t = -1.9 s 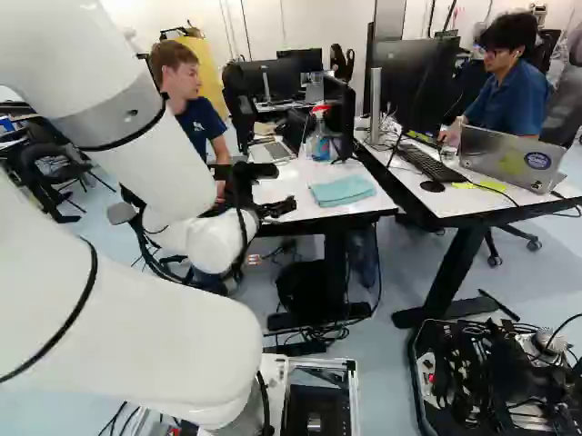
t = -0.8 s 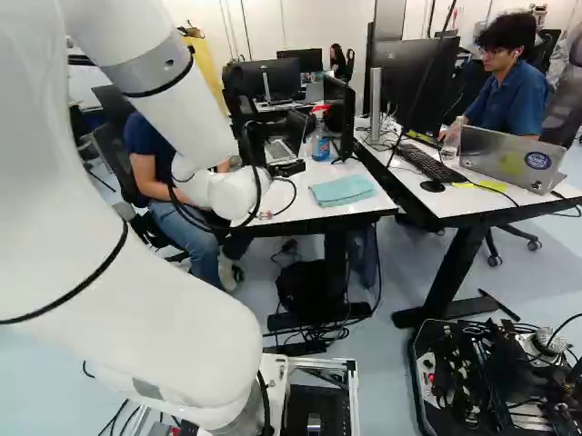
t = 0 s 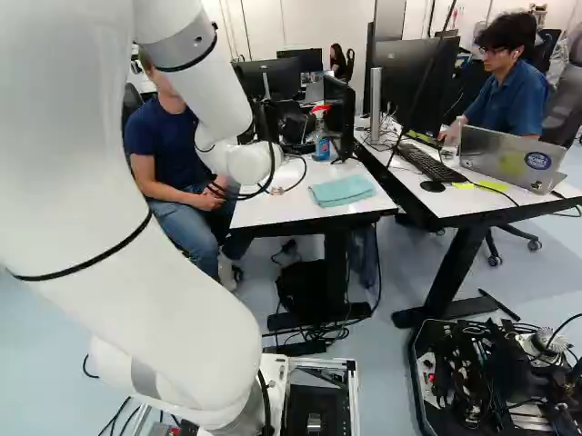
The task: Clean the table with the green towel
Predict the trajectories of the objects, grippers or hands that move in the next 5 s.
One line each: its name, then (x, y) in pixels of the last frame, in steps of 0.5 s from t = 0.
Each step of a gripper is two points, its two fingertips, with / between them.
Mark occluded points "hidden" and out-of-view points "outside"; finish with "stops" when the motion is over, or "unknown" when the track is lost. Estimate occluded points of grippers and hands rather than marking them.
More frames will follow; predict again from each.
black robot gripper: (316, 150)/(275, 149) (326, 150)/(286, 148) (336, 154)/(296, 151) (344, 160)/(304, 156) (350, 165)/(310, 161) (354, 169)/(315, 165) (358, 173)/(319, 169) (358, 183)/(321, 179) (357, 189)/(322, 184) (351, 188)/(331, 185) (345, 187)/(339, 186)

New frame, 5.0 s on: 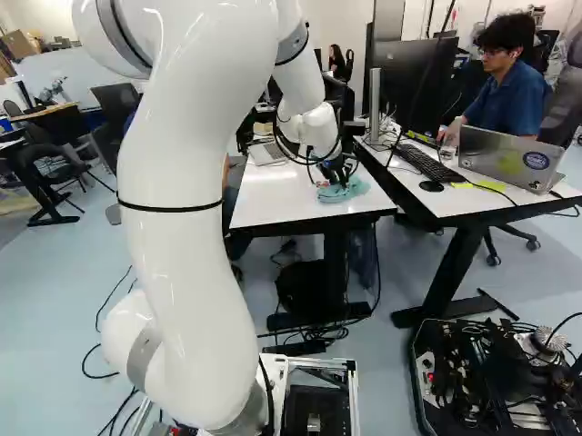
green towel: (343, 189) (342, 186) (342, 181) (337, 174) (326, 171) (313, 169) (301, 167) (291, 165) (287, 163) (288, 168) (289, 175)
black robot gripper: (345, 187)/(339, 186) (345, 180)/(340, 179) (345, 172)/(340, 172) (341, 165)/(337, 165) (331, 162)/(326, 162) (317, 160)/(313, 160) (305, 157)/(300, 157) (295, 155)/(290, 155) (291, 154)/(286, 154) (292, 158)/(287, 158) (293, 165)/(289, 165)

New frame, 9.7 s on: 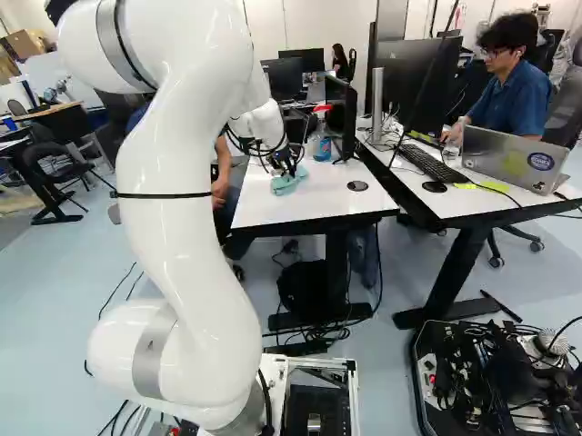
black robot gripper: (295, 176)/(290, 176) (293, 173)/(288, 173) (291, 170)/(287, 170) (286, 174)/(282, 174) (288, 177)/(284, 177) (294, 177)/(289, 177) (294, 174)/(290, 174) (294, 168)/(290, 168) stops

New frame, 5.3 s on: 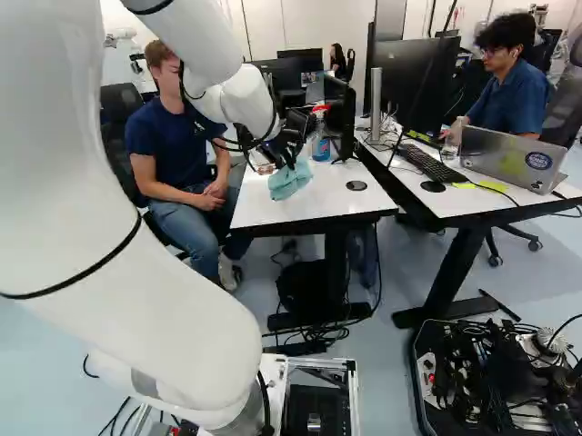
green towel: (290, 179) (290, 180) (297, 178) (310, 175) (323, 172) (336, 171) (344, 183) (344, 186) stops
black robot gripper: (294, 169)/(289, 169) (295, 170)/(290, 170) (302, 168)/(297, 168) (315, 165)/(310, 165) (327, 163)/(323, 163) (341, 162)/(336, 162) (354, 163)/(327, 160) (355, 163)/(323, 159) (357, 163)/(319, 158) (355, 163)/(314, 158) (350, 164)/(308, 159)

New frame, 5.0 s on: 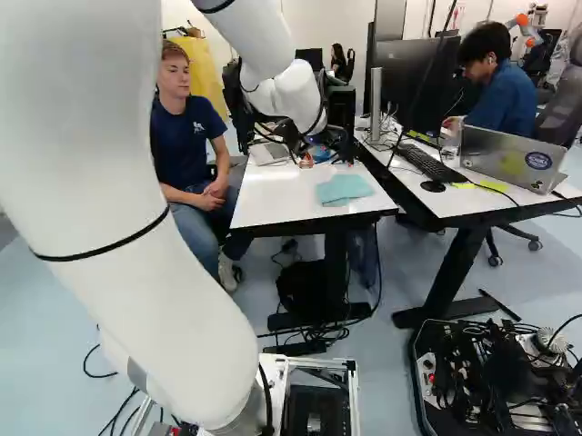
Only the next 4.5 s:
black robot gripper: (350, 164)/(308, 159) (346, 166)/(304, 161) (344, 168)/(301, 163) (338, 170)/(294, 166) (330, 175)/(285, 170) (319, 181)/(274, 176) (307, 190)/(261, 186) (300, 198)/(254, 193) (297, 201)/(251, 197) (295, 203)/(249, 199)

